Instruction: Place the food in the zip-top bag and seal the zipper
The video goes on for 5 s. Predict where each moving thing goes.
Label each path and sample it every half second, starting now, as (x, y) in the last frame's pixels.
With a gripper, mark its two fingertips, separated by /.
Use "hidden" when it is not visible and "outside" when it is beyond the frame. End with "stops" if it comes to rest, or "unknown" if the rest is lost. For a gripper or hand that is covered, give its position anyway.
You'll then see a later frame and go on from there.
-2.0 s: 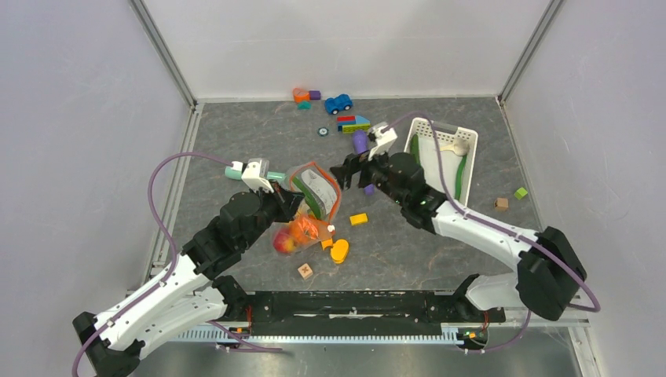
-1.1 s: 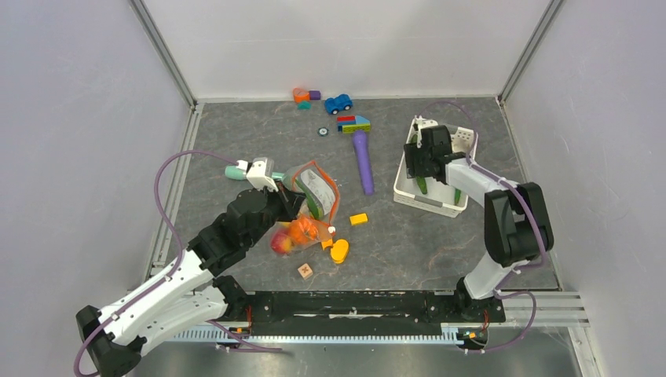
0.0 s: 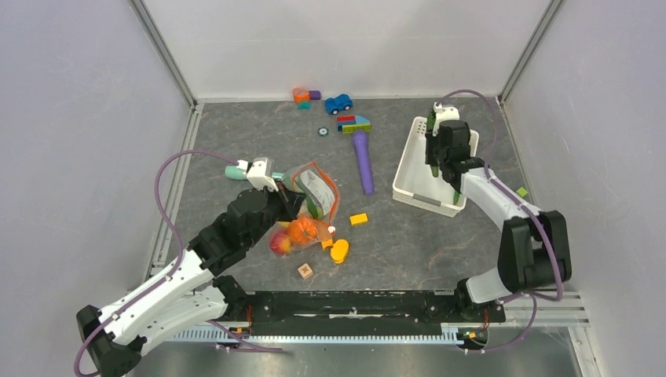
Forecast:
clear zip-top bag with orange zipper: (307, 208) (307, 208) (311, 214) (319, 221) (322, 226) (325, 220) (325, 222) (321, 215) stops
long green cucumber: (432, 143) (380, 166) (367, 212) (361, 228) (351, 220) (338, 208) (326, 210) stops
red-yellow peach: (281, 243) (281, 243) (282, 243) (285, 245) (294, 249) (295, 239) (296, 249) (292, 242) (289, 241) stops
orange toy fruit: (303, 230) (303, 230) (306, 234) (311, 241) (319, 245) (321, 237) (321, 242) (315, 236) stops
short dark green vegetable: (309, 201) (309, 201) (316, 206) (325, 219) hidden hidden hidden (323, 216) stops
robot's left gripper: (304, 194)/(304, 194) (304, 194)/(304, 194) (313, 199)/(313, 199) (326, 210)/(326, 210) (333, 216)/(333, 216) (336, 215)/(336, 215) (334, 213)/(334, 213) (315, 198)/(315, 198) stops
robot's right gripper: (429, 151)/(436, 151) (382, 176)/(386, 172) (370, 235)/(372, 231) (365, 239)/(367, 235) (353, 228)/(356, 225) (339, 210)/(345, 207) (332, 207)/(340, 206) (350, 190)/(372, 177) (418, 151)/(450, 145) (448, 149)/(470, 138) (451, 150)/(468, 142)

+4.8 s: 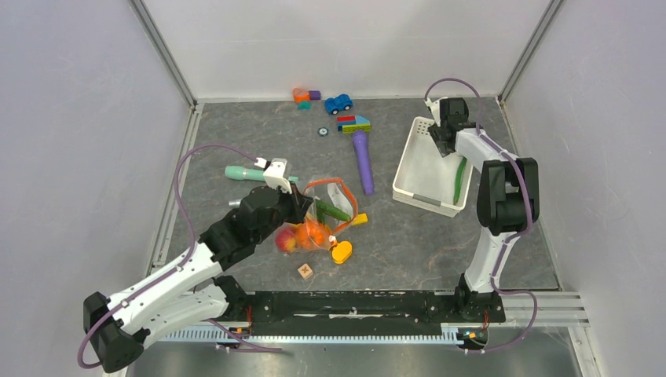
white garlic bulb: hidden hidden hidden hidden (439, 152) (436, 151) (396, 173) (355, 192) (336, 191) (325, 191) (320, 193)
robot's right gripper: (451, 150)/(469, 141) (450, 150)/(465, 142) (452, 147)/(466, 140) (447, 149)/(461, 142) (446, 147)/(446, 147) (445, 142)/(445, 142) (402, 163)/(402, 163) (343, 214)/(343, 214) (327, 193)/(327, 193) (329, 184)/(335, 180) (318, 198)/(338, 172)

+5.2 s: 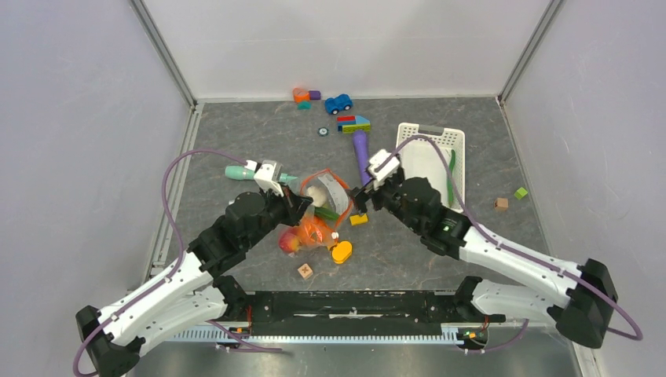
thin green chili pepper: (451, 179) (451, 179) (451, 179) (451, 179) (451, 179) (451, 179) (451, 179) (453, 179) (450, 176) (434, 169) (412, 152)
robot's right gripper: (347, 188)/(372, 166) (409, 172)/(439, 167) (433, 178)/(457, 174) (435, 179)/(457, 177) (432, 178)/(452, 178) (426, 177)/(444, 178) (447, 182)/(457, 183) (452, 184)/(455, 184) (449, 184)/(451, 184) (437, 171)/(439, 171) (416, 161)/(418, 160)

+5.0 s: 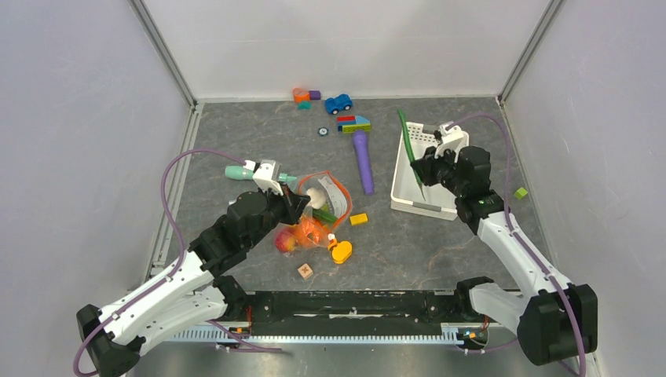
clear zip-top bag with orange zipper: (316, 211) (317, 213) (320, 224) (322, 230) (319, 225) (316, 220) (314, 215) (313, 212) (315, 211) (331, 201) (347, 187)
long green cucumber: (314, 210) (315, 213) (322, 224) (326, 229) (325, 224) (321, 218) (317, 213) (314, 213) (318, 212) (334, 203) (348, 188)
white garlic bulb: (316, 197) (317, 199) hidden hidden hidden hidden hidden (315, 197) (317, 195) (332, 186) (350, 174)
thin green chili pepper: (410, 150) (377, 198) (361, 235) (340, 222) (327, 213) (320, 214) (316, 210) (314, 209) (317, 208) (331, 198) (344, 183)
red-yellow peach: (285, 241) (285, 241) (283, 243) (286, 248) (287, 248) (286, 245) (286, 244) (284, 244) (289, 243) (311, 234) (334, 219)
orange toy fruit: (309, 231) (309, 233) (308, 240) (312, 246) (312, 244) (310, 239) (308, 235) (307, 235) (310, 234) (328, 225) (346, 213)
short dark green vegetable: (322, 218) (322, 220) (328, 230) (333, 239) (333, 232) (329, 226) (323, 222) (321, 221) (323, 219) (337, 209) (352, 194)
robot's left gripper: (309, 196)/(309, 196) (312, 198)/(312, 198) (326, 209)/(326, 209) (333, 218)/(333, 218) (333, 214)/(333, 214) (323, 201)/(323, 201) (312, 196)/(312, 196) (308, 196)/(308, 196) (307, 196)/(307, 196) (323, 187)/(323, 187) (322, 174)/(347, 184)
robot's right gripper: (412, 162)/(414, 162) (386, 210)/(387, 209) (371, 241)/(372, 240) (341, 220)/(342, 219) (325, 208)/(326, 207) (317, 211)/(321, 210) (317, 205)/(331, 192) (335, 195)/(351, 174) (331, 198)/(331, 197) (347, 185)/(347, 185) (367, 171)/(367, 171)

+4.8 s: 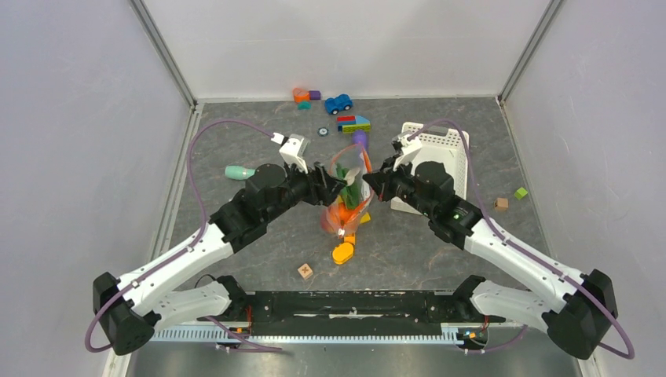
orange toy fruit: (347, 213) (345, 212) (348, 208) (347, 208) (344, 210) (340, 213) (338, 213) (335, 214) stops
short dark green vegetable: (353, 197) (350, 190) (351, 185) (351, 184) (349, 184) (349, 191) hidden hidden hidden hidden hidden
robot's left gripper: (327, 175)/(346, 181) (309, 188)/(333, 204) (323, 200)/(342, 220) (337, 202)/(348, 215) (335, 205)/(335, 206) (329, 211)/(329, 212) (329, 217)/(329, 217) (329, 219)/(329, 220) (327, 217)/(327, 218) (317, 211)/(328, 226) (322, 211)/(327, 217)
robot's right gripper: (364, 174)/(364, 174) (364, 167)/(364, 167) (366, 158)/(366, 158) (367, 158)/(367, 158) (367, 160)/(370, 160) (358, 199)/(364, 167) (358, 234)/(342, 205) (331, 227)/(312, 200) (328, 210)/(325, 206) stops

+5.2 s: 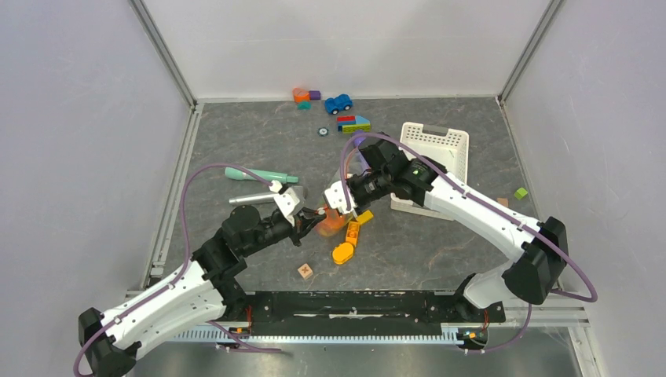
red-yellow peach: (328, 226) (328, 229) (327, 229) (327, 229) (326, 229) (324, 228) (319, 225) (314, 220) stops
orange toy fruit: (333, 220) (334, 222) (333, 223) (333, 223) (333, 223) (330, 222) (325, 218) (319, 213) stops
robot's left gripper: (326, 214)/(326, 214) (327, 216)/(327, 216) (328, 218)/(328, 218) (327, 218)/(327, 218) (326, 220)/(326, 220) (321, 217)/(321, 217) (314, 211)/(314, 211) (304, 202)/(304, 202) (303, 198)/(303, 198) stops
robot's right gripper: (328, 208)/(328, 208) (327, 216)/(323, 204) (321, 217)/(317, 208) (320, 216)/(319, 211) (319, 217)/(318, 214) (321, 207)/(321, 205) (327, 193)/(327, 191) (331, 185)/(331, 183) (338, 177)/(338, 175) (345, 170)/(345, 168) (348, 169)/(349, 167)

